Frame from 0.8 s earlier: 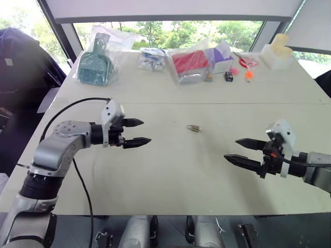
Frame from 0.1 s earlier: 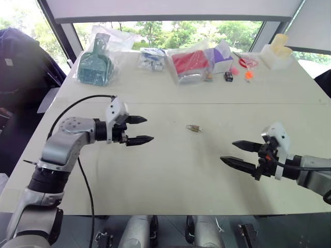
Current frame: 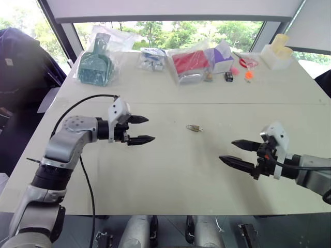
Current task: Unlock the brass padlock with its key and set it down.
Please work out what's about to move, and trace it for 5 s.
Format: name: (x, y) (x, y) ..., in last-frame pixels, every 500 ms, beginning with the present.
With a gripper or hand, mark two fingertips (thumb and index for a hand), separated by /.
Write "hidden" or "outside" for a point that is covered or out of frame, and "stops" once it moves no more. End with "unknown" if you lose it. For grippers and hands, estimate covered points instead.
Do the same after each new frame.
brass padlock: (193, 128) (193, 128) (195, 128) (195, 133) (195, 134) (196, 135) (197, 136) (197, 137) (202, 126) (207, 115) (209, 108)
small silver key: (201, 130) (201, 130) (202, 129) (201, 137) (202, 137) (203, 136) (204, 136) (204, 136) (211, 125) (218, 114) (220, 107)
white handheld controller: hidden hidden hidden hidden (16, 146) (11, 153) (5, 165) (1, 176) hidden hidden hidden
left gripper: (149, 120)/(155, 138) (179, 107)/(183, 124) (194, 126)/(199, 142) (194, 130)/(198, 146) (198, 123)/(202, 140) (198, 124)/(203, 140) (198, 128)/(202, 143) (197, 131)/(201, 143) (203, 121)/(205, 132) (209, 110)/(210, 121) (210, 103)/(211, 114)
right gripper: (231, 142)/(219, 157) (222, 143)/(206, 153) (229, 180)/(207, 183) (241, 174)/(216, 176) (238, 177)/(213, 178) (236, 176)/(211, 175) (235, 173)/(210, 171) (235, 171)/(210, 168) (230, 140)/(215, 143) (224, 110)/(219, 117) (221, 99)/(220, 106)
human hand: outside outside (0, 176)/(12, 184) outside (7, 152)/(46, 153) (5, 158)/(35, 161) (2, 166)/(19, 172) (0, 173)/(7, 181) outside outside outside

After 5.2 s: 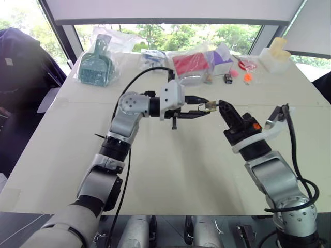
brass padlock: (208, 106) (210, 103) (211, 102) (214, 91) (224, 90) (224, 94) (223, 95) (224, 95) (220, 95) (214, 98) (206, 112)
small silver key: (219, 105) (221, 102) (223, 100) (227, 89) (240, 89) (241, 92) (240, 93) (241, 92) (236, 92) (230, 97) (218, 111)
left gripper: (209, 101)/(210, 112) (212, 98)/(213, 109) (214, 96)/(214, 106) (216, 84)/(217, 96) (227, 83)/(227, 98) (227, 87)/(226, 102) (224, 77)/(226, 111) (209, 65)/(216, 95) (214, 66)/(219, 96) (210, 66)/(212, 97) (179, 87)/(186, 109)
right gripper: (220, 100)/(219, 105) (221, 97)/(220, 102) (223, 95)/(221, 101) (229, 87)/(227, 92) (230, 89)/(229, 94) (225, 89)/(225, 96) (224, 90)/(225, 96) (225, 89)/(226, 96) (221, 89)/(222, 96) (215, 95)/(216, 100) (206, 110)/(207, 114)

